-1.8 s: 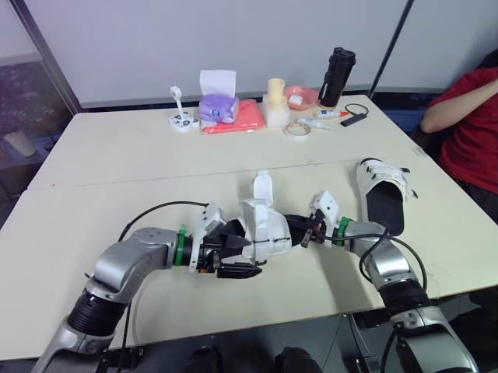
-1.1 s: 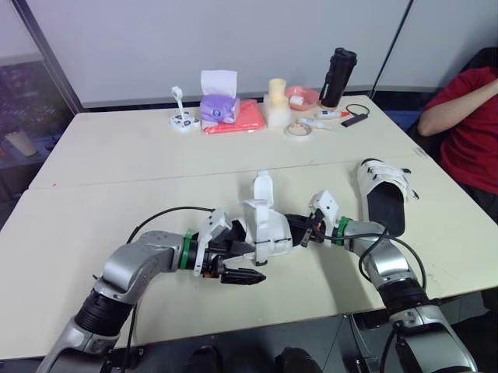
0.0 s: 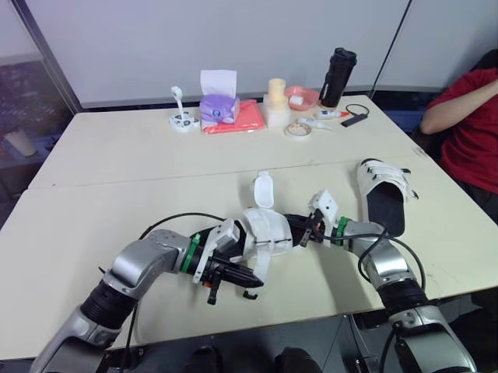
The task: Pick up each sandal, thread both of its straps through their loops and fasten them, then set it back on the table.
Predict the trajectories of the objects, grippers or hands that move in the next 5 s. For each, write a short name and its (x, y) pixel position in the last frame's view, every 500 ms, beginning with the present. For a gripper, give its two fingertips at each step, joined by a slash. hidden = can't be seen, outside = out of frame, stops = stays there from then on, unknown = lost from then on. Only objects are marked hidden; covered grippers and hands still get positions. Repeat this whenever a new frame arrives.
left gripper: (263, 283)/(263, 285) (274, 281)/(273, 283) (277, 292)/(276, 295) (284, 281)/(283, 283) (265, 290)/(264, 292) (249, 301)/(249, 303) (254, 289)/(254, 291) (286, 237)/(286, 239) (271, 191)/(270, 205) (262, 182)/(274, 201) (277, 204)/(284, 211)

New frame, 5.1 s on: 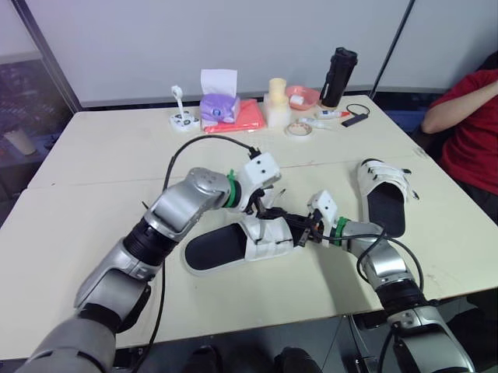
left gripper: (282, 210)/(286, 213) (278, 197)/(281, 200) (274, 185)/(275, 187) (259, 182)/(260, 184) (248, 193)/(249, 195) (250, 198)/(251, 200) (238, 166)/(239, 167) (274, 183)/(275, 185) (279, 162)/(280, 164) (282, 174)/(282, 176) (285, 194)/(285, 197)
right gripper: (280, 216)/(281, 221) (280, 216)/(281, 220) (279, 215)/(280, 220) (279, 215)/(280, 220) (279, 215)/(280, 220) (279, 215)/(280, 220) (285, 216)/(286, 221) (288, 218)/(289, 222) (295, 228)/(295, 232) (297, 237)/(297, 241) (296, 229)/(296, 233)

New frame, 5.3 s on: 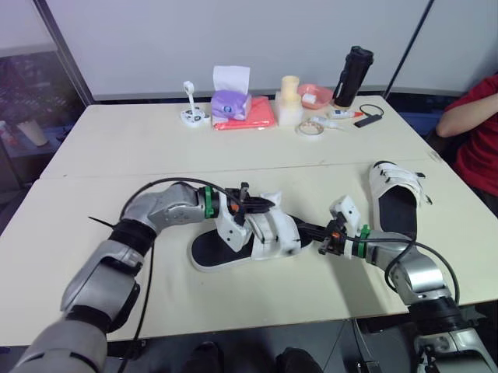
left gripper: (274, 203)/(274, 205) (273, 180)/(270, 204) (251, 141)/(267, 176) (258, 196)/(274, 215) (307, 189)/(308, 190) (291, 201)/(291, 203) (306, 193)/(306, 194) (301, 195)/(301, 196) (296, 197)/(297, 198) stops

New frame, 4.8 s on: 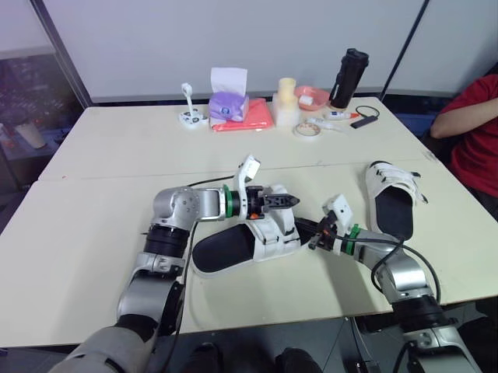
left gripper: (299, 200)/(300, 201) (297, 201)/(297, 203) (294, 203)/(295, 205) (292, 205)/(292, 207) (291, 210)/(291, 212) (290, 215)/(290, 217) (290, 218)/(290, 220) (290, 220)/(290, 222) (293, 221)/(293, 222) (303, 216)/(303, 218) (296, 212)/(299, 216)

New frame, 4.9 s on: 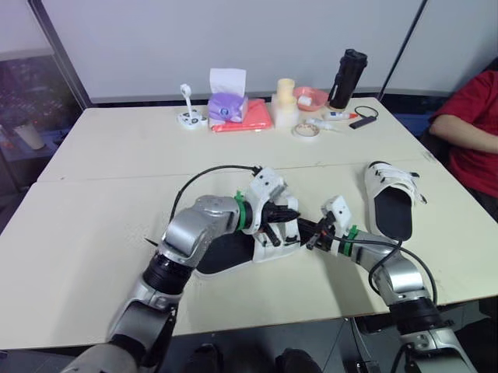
left gripper: (300, 213)/(300, 215) (280, 209)/(297, 219) (284, 212)/(295, 219) (287, 215)/(292, 219) (291, 220)/(291, 222) (294, 228)/(294, 229) (299, 227)/(299, 229) (308, 225)/(308, 227) (302, 223)/(302, 225) stops

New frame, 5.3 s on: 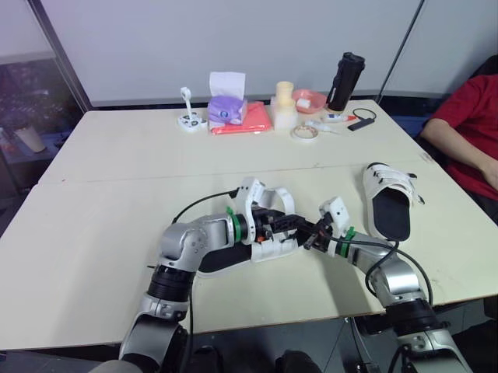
left gripper: (305, 219)/(305, 221) (299, 212)/(299, 214) (287, 218)/(287, 220) (289, 223)/(289, 225) (292, 223)/(292, 225) (295, 224)/(295, 226) (297, 226)/(297, 228) (299, 228)/(299, 230) (297, 231)/(299, 235) (289, 223)/(301, 238) (282, 214)/(304, 241)

